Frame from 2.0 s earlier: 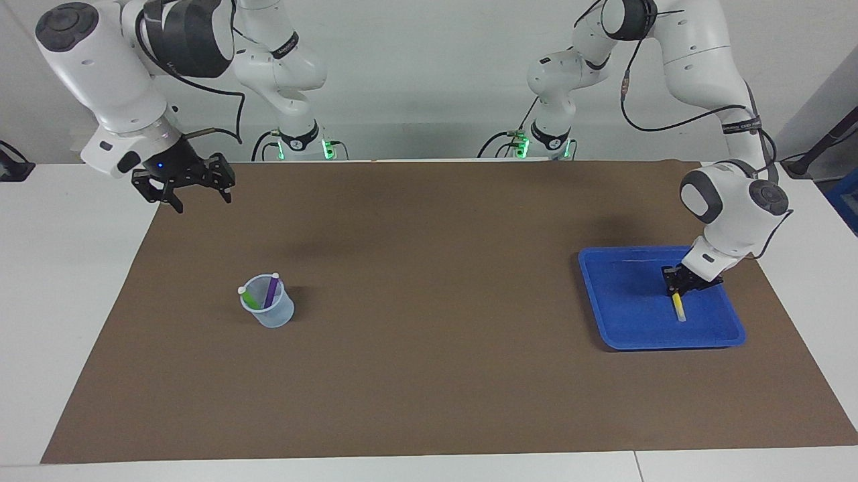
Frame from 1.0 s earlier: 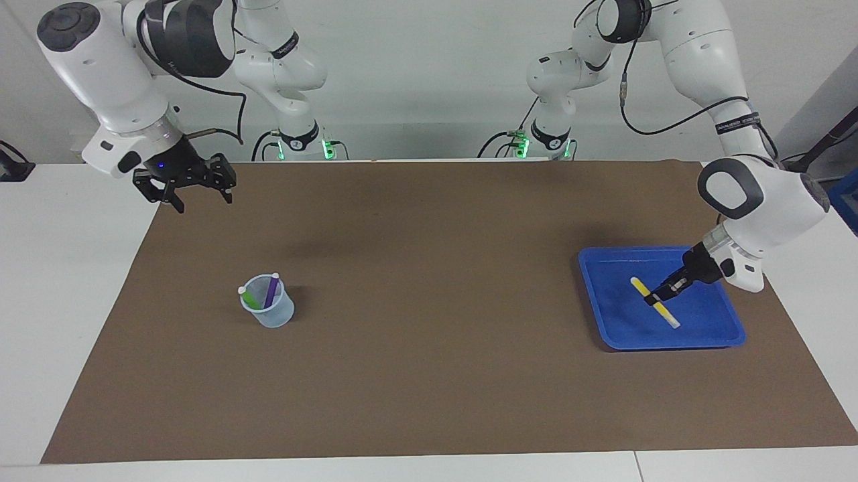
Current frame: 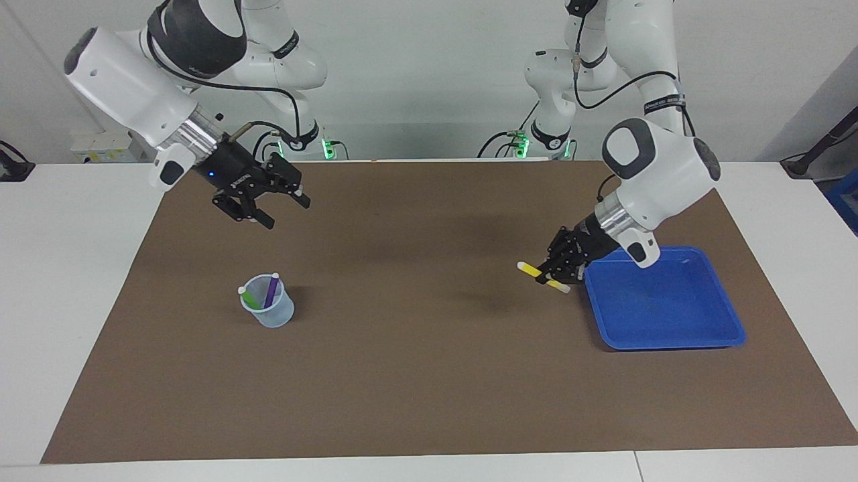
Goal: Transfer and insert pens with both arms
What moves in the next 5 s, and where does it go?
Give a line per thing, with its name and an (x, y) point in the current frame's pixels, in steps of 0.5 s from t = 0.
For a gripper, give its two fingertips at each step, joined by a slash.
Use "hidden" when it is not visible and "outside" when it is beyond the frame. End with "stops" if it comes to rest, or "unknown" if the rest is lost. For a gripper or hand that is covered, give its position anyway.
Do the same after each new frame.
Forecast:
yellow pen: (543, 277) (459, 268) (406, 253) (373, 237) (367, 234) (371, 238) (370, 238) (367, 237) stops
robot's left gripper: (540, 282)/(539, 276) (456, 273)/(454, 267) (398, 257)/(396, 252) (368, 241)/(367, 236) (362, 238)/(361, 233) (367, 242)/(365, 237) (367, 242)/(365, 237) (364, 242)/(362, 237) stops
robot's right gripper: (274, 224)/(307, 205) (342, 234)/(376, 214) (346, 233)/(380, 213) (347, 237)/(378, 220) (349, 238)/(374, 224) (328, 233)/(352, 219) (334, 232)/(355, 219) (335, 232)/(354, 220) (340, 233)/(358, 222) (342, 232)/(356, 224) (345, 231)/(352, 227)

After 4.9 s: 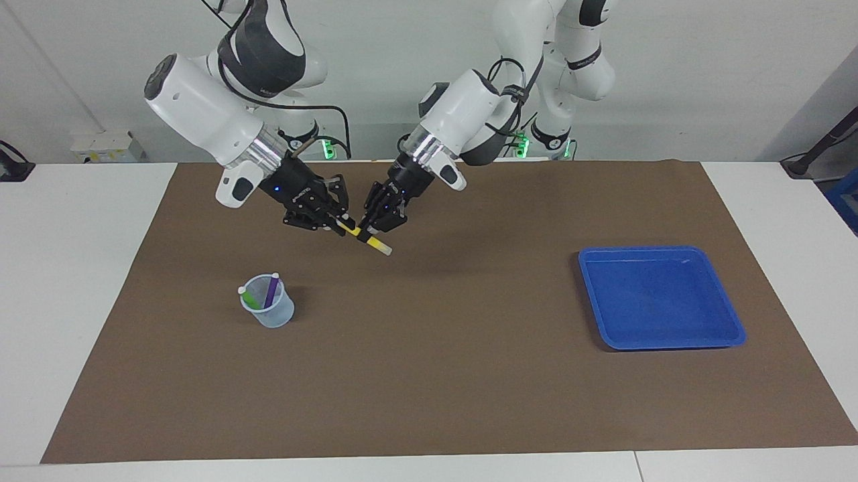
yellow pen: (363, 236) (363, 236) (360, 238) (314, 244) (282, 255) (274, 274) (266, 294) (262, 303) stops
robot's left gripper: (360, 240)/(358, 236) (360, 241)/(358, 236) (365, 240)/(359, 230) (390, 239)/(384, 227) (471, 250)/(466, 237) (523, 260)/(519, 248) (569, 253)/(570, 241) (601, 236)/(608, 227) (613, 229)/(625, 221) (611, 226)/(637, 211) (620, 227)/(648, 211)
robot's right gripper: (344, 231)/(352, 227) (345, 231)/(352, 226) (343, 232)/(350, 228) (310, 236)/(318, 233) (256, 244)/(265, 242) (241, 266)/(250, 264) (245, 284)/(254, 282) (237, 288)/(261, 283) (203, 273)/(250, 263) (186, 227)/(234, 218) (182, 210)/(230, 203)

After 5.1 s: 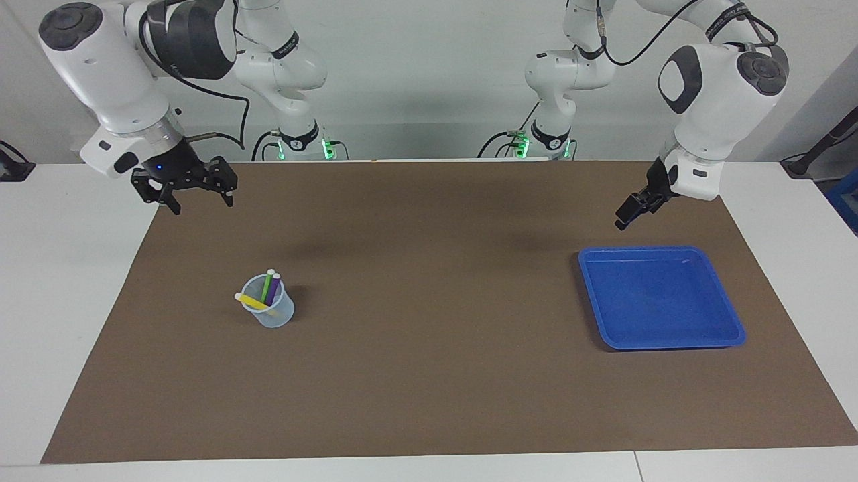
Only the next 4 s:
robot's left gripper: (621, 227)/(649, 211) (617, 212)/(650, 199) (630, 209)/(663, 197) (628, 207)/(664, 198) (627, 206)/(663, 198) (627, 203)/(665, 195) (627, 197)/(665, 190) stops

